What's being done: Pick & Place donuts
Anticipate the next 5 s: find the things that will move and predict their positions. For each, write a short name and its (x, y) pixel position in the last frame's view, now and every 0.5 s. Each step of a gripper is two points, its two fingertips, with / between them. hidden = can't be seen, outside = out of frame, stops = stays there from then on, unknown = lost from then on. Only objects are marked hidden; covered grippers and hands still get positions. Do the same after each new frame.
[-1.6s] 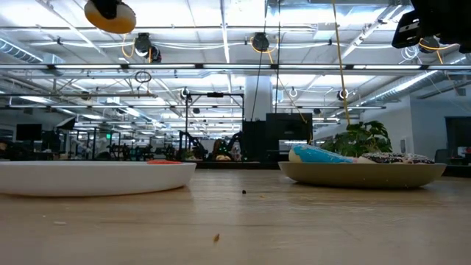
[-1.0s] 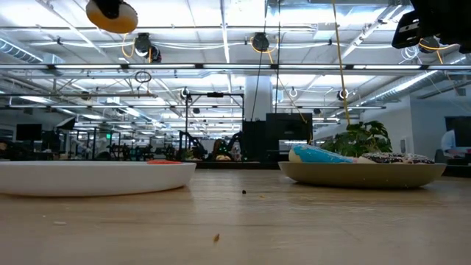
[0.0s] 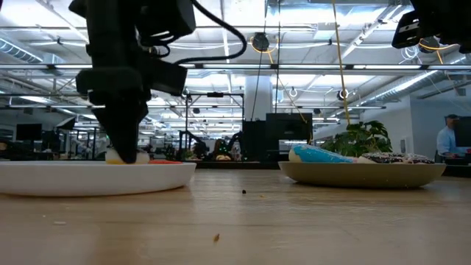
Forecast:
white frosted donut: (127, 158) (127, 163) (126, 167) hidden hidden hidden hidden hidden hidden hidden hidden
robot's left gripper: (131, 166)/(131, 167) (131, 174)/(130, 174) (132, 167)/(130, 166) (137, 144)/(126, 147) (113, 124)/(106, 123) outside outside outside outside outside outside

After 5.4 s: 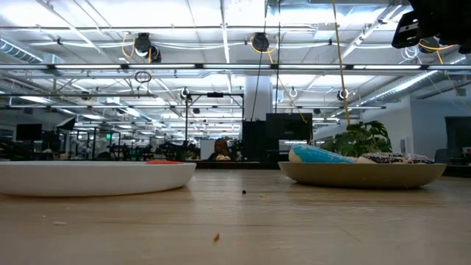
blue frosted donut: hidden hidden hidden hidden hidden (124, 75) (120, 97) (116, 125) (112, 153) (114, 153) (117, 147)
robot's left gripper: outside outside outside outside (26, 24)/(21, 22) (121, 60)/(120, 60) (115, 152)/(115, 152) (107, 165)/(106, 165) (116, 163)/(106, 168) (115, 162)/(107, 164) (117, 151)/(113, 155)

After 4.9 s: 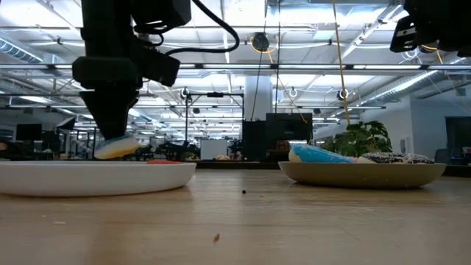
blue frosted donut: (117, 147) (117, 148) (115, 148) (106, 146) (93, 144) (110, 133) (114, 141) (111, 163) (111, 170) stops
robot's left gripper: (123, 151)/(119, 154) (117, 151)/(116, 154) (116, 151)/(115, 154) (106, 150)/(102, 153) (100, 149)/(95, 151) (114, 144)/(112, 142) (127, 140)/(126, 133) (133, 128)/(133, 118) (112, 110)/(106, 104) (101, 49)/(90, 27) (118, 46)/(110, 31)
robot's right gripper: outside (405, 8)/(405, 8) (343, 41)/(343, 41) (234, 86)/(234, 86) (155, 97)/(155, 97) (135, 105)/(135, 105) (132, 100)/(132, 100) (133, 129)/(133, 129) (172, 62)/(172, 62) outside outside

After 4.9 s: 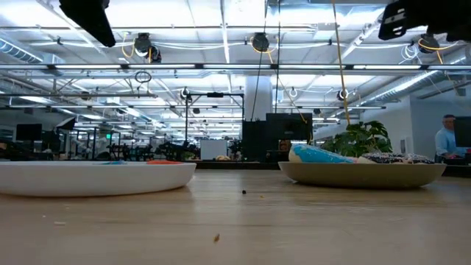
robot's left gripper: (117, 47)/(108, 31) (102, 44)/(92, 23) (74, 40)/(55, 7) outside outside outside outside outside outside outside outside

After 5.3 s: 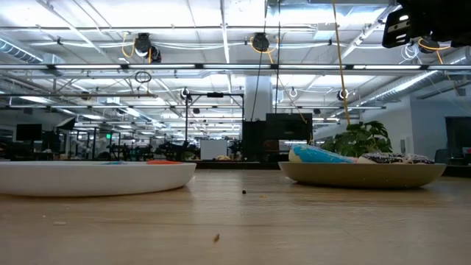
white sprinkled donut: hidden (1, 3) (35, 1) (93, 57) (89, 137) (89, 159) (94, 165) stops
robot's left gripper: outside outside outside (114, 44)/(113, 43) (93, 156)/(89, 156) (107, 152)/(85, 146) (92, 131)/(66, 116) (121, 70)/(120, 70) outside (119, 15)/(118, 15) (119, 52)/(119, 52)
robot's right gripper: outside outside outside outside outside outside outside outside outside outside (383, 30)/(383, 30)

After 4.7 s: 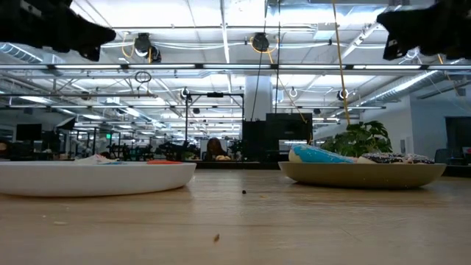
robot's left gripper: (117, 32)/(117, 32) (120, 62)/(120, 62) (117, 77)/(117, 77) (117, 82)/(117, 82) (116, 68)/(116, 68) (117, 88)/(117, 88) stops
robot's right gripper: (388, 12)/(388, 12) (381, 36)/(381, 36) (380, 43)/(380, 43) (380, 43)/(380, 43) (384, 35)/(384, 35) (383, 42)/(383, 42) stops

